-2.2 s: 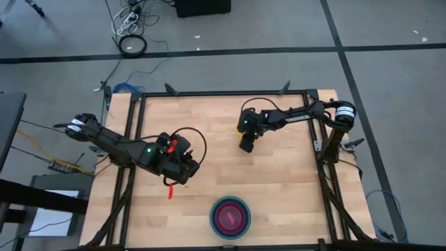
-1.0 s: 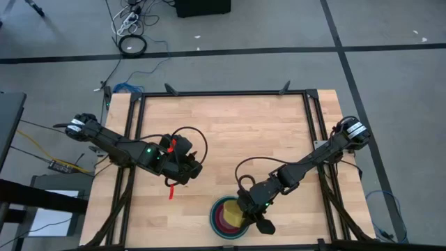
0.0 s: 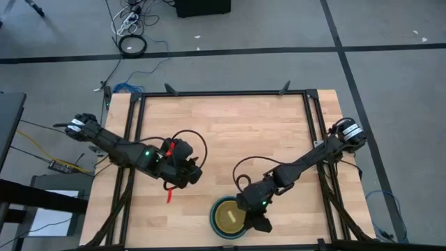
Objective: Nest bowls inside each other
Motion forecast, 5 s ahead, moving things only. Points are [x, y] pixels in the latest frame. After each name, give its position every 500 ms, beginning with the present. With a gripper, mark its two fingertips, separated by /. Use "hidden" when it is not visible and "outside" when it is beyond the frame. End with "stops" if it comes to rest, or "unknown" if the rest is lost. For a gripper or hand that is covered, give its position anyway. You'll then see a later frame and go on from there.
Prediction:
yellow bowl: [231, 217] [231, 217] [231, 217] [231, 217] [240, 206] [236, 185] [229, 163] [228, 158] stops
teal bowl stack: [230, 218] [230, 218] [230, 218] [230, 218] [239, 206] [235, 186] [228, 163] [226, 159] stops
robot's left gripper: [193, 152]/[198, 157] [201, 188]/[204, 194] [198, 236]/[200, 242] [209, 228]/[211, 234] [218, 212]/[220, 217] [220, 194]/[223, 198] [222, 193]/[225, 198] [226, 171]/[227, 179] [223, 104]/[225, 111] [183, 117]/[184, 124] [174, 129]/[174, 135]
robot's right gripper: [247, 231]/[246, 226] [256, 207]/[254, 201] [273, 202]/[274, 197] [263, 231]/[263, 227] [256, 232]/[256, 228] [241, 201]/[242, 197] [235, 197]/[235, 193] [260, 197]/[256, 190] [277, 127]/[275, 120] [300, 135]/[297, 129] [295, 141]/[292, 136]

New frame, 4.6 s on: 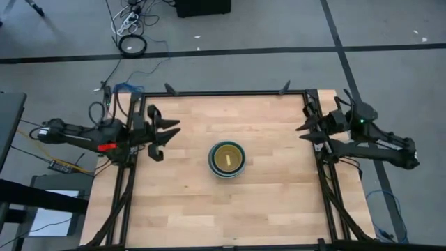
robot's left gripper: [180, 121]/[181, 127] [174, 131]/[174, 137] [170, 138]/[170, 144] [153, 126]/[153, 132] [167, 141]/[167, 148] [170, 142]/[170, 148] [169, 134]/[171, 140] [174, 158]/[173, 164] stops
robot's right gripper: [300, 136]/[297, 131] [294, 142]/[292, 138] [292, 146]/[289, 142] [296, 139]/[294, 134] [287, 142]/[286, 138] [285, 148]/[283, 144] [278, 150]/[277, 146] [278, 154]/[276, 150] stops

